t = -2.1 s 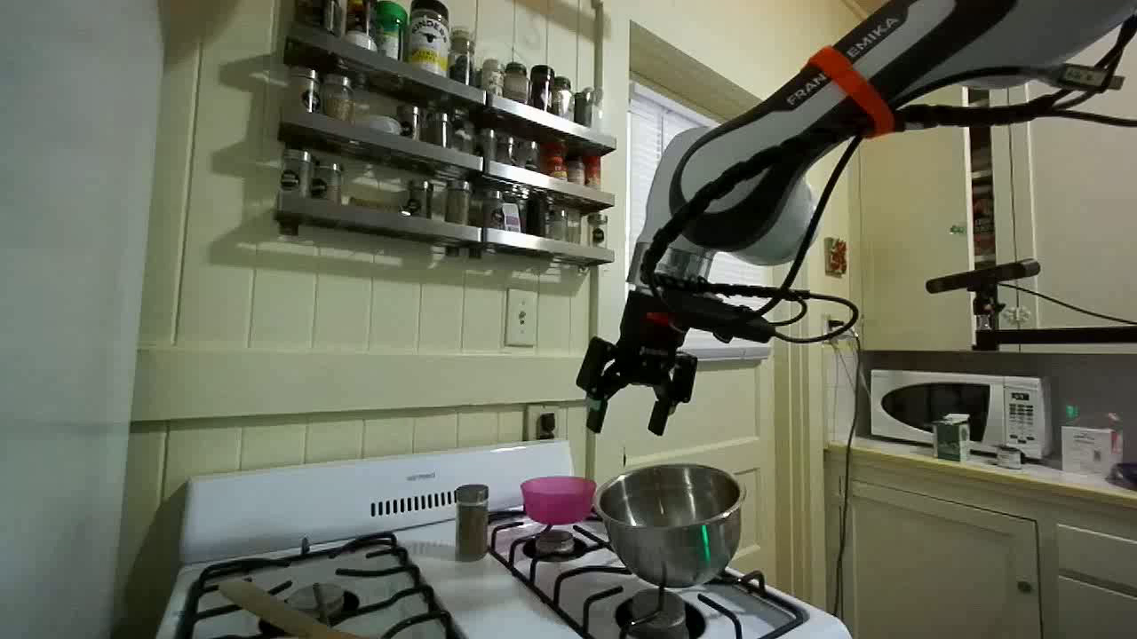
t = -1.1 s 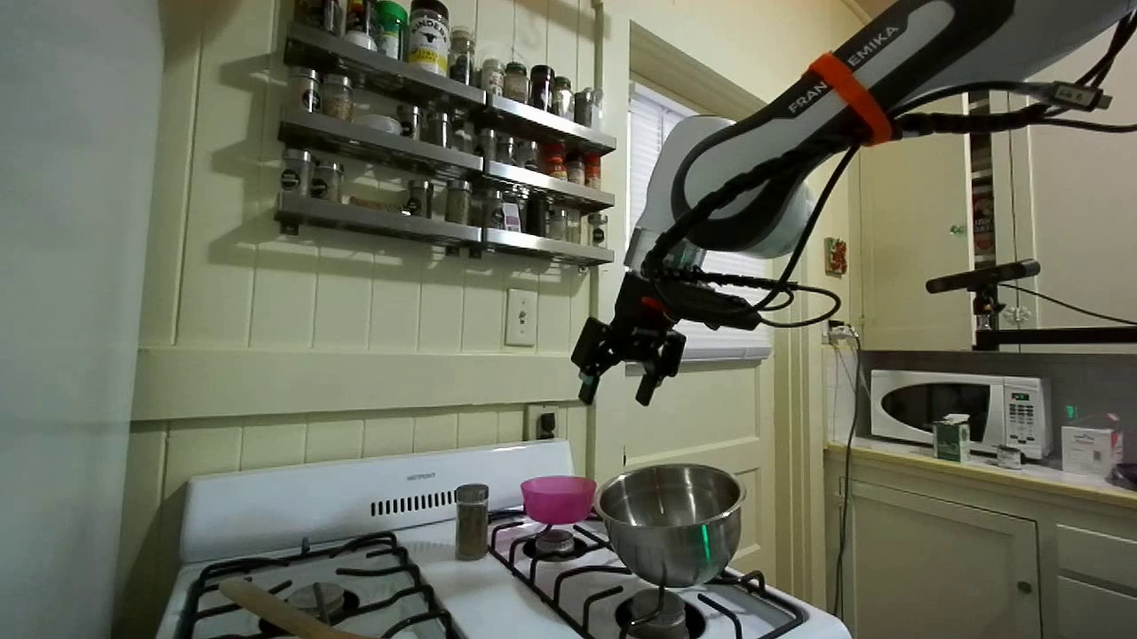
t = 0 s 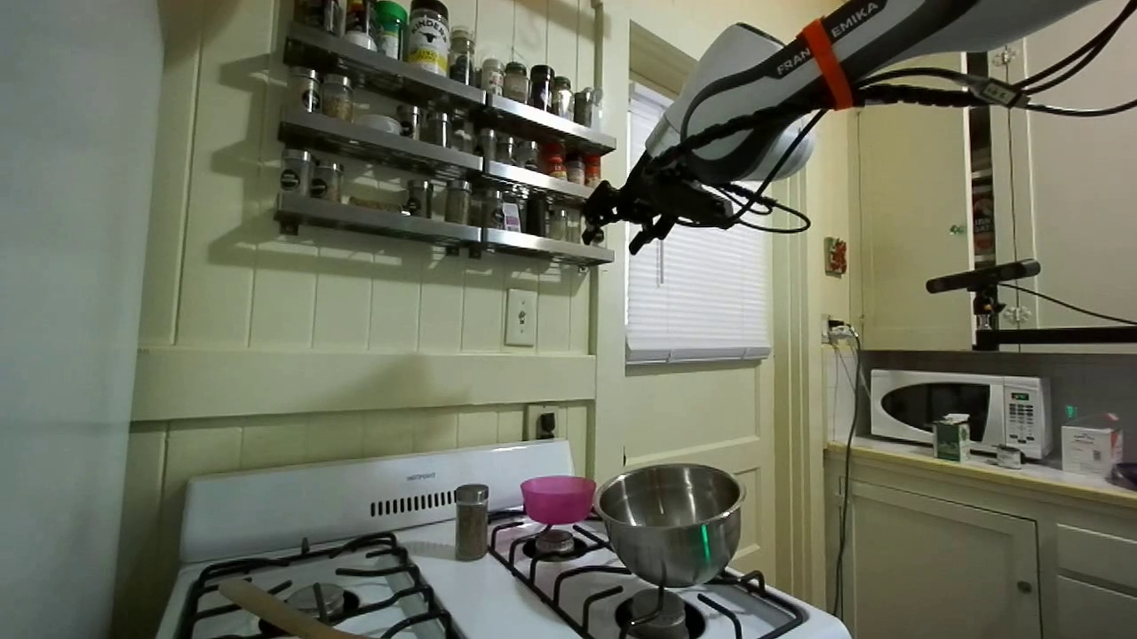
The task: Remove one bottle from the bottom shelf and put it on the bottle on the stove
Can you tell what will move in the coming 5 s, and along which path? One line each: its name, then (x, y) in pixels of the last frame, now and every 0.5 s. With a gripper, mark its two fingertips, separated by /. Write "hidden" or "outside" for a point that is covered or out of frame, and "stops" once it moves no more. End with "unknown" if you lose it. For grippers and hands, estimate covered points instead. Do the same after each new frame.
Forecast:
gripper: (628, 251)/(586, 243) (660, 210)/(622, 207) (646, 211)/(612, 213) (626, 223)/(595, 225) (625, 224)/(594, 226) (616, 229)/(587, 231) (615, 233)/(588, 235) (605, 239)/(583, 241) (599, 240)/(584, 242) (599, 234)/(584, 236) (603, 230)/(589, 235)

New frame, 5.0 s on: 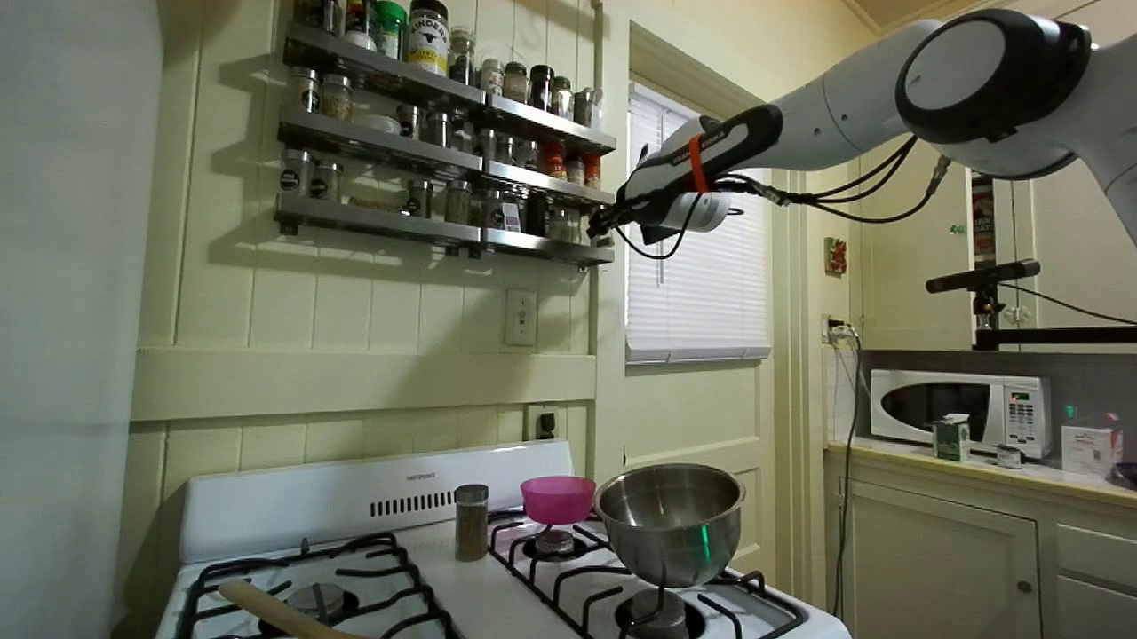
small glass spice bottle with black label: (600, 229) (614, 227) (623, 237) (616, 245) (602, 270) (558, 326) (509, 367) (480, 377) (468, 369) (471, 380) (471, 390)
gripper: (603, 230)/(589, 235) (616, 226)/(604, 237) (625, 238)/(614, 247) (617, 252)/(603, 252) (611, 274)/(596, 268) (572, 326)/(555, 326) (496, 390)/(475, 389) (485, 386)/(463, 385) (469, 368)/(445, 371) (475, 375)/(448, 378) (475, 377)/(449, 379)

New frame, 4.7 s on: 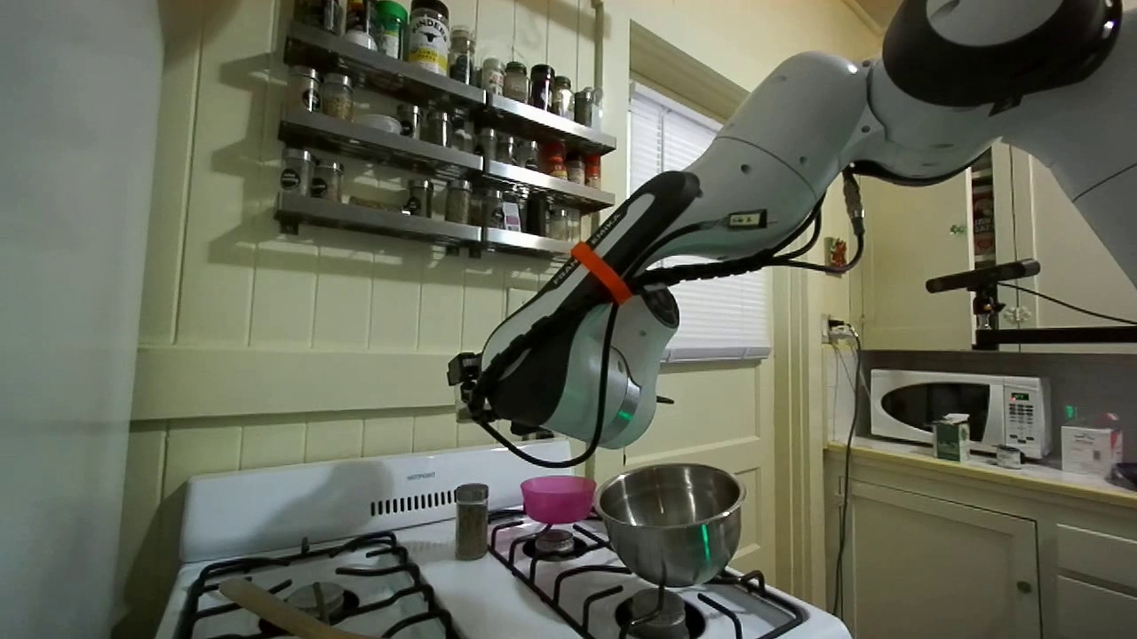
gripper: (475, 377)/(448, 379) (475, 377)/(449, 379) (478, 381)/(452, 383) (482, 389)/(454, 391) (485, 404)/(456, 409) (486, 420)/(457, 425) (481, 432)/(452, 438) (473, 436)/(444, 442) (470, 436)/(441, 442) (470, 424)/(440, 429) (477, 425)/(447, 429)

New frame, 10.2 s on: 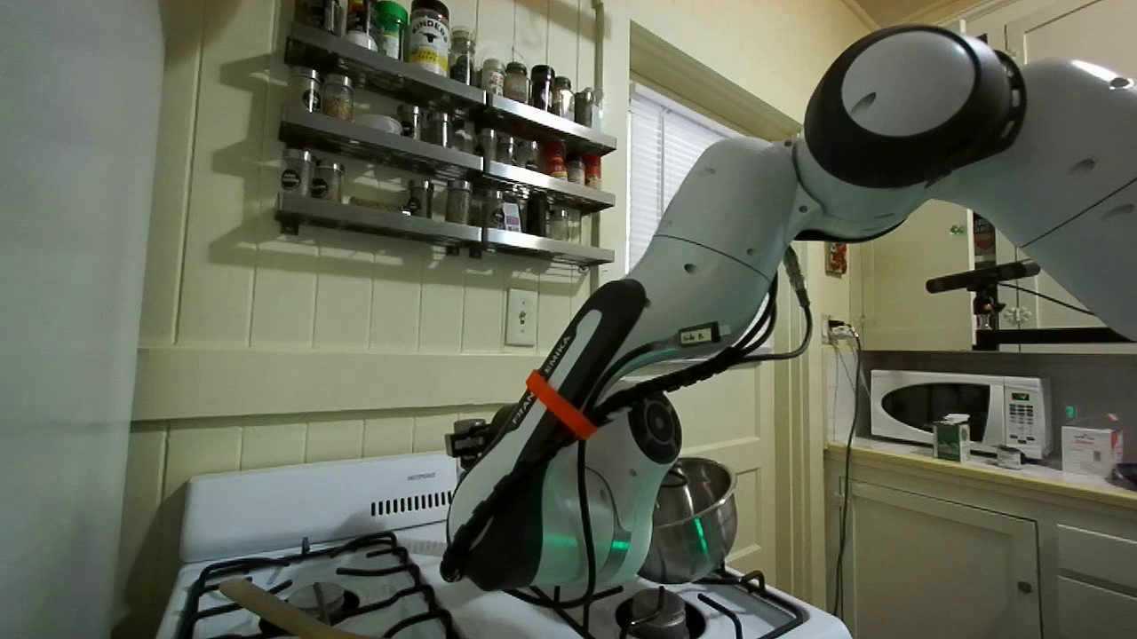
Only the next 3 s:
gripper: (478, 435)/(449, 442) (480, 435)/(445, 442) (493, 434)/(438, 444) (496, 437)/(437, 441) (538, 429)/(472, 428) (552, 432)/(483, 423) (558, 461)/(484, 452)

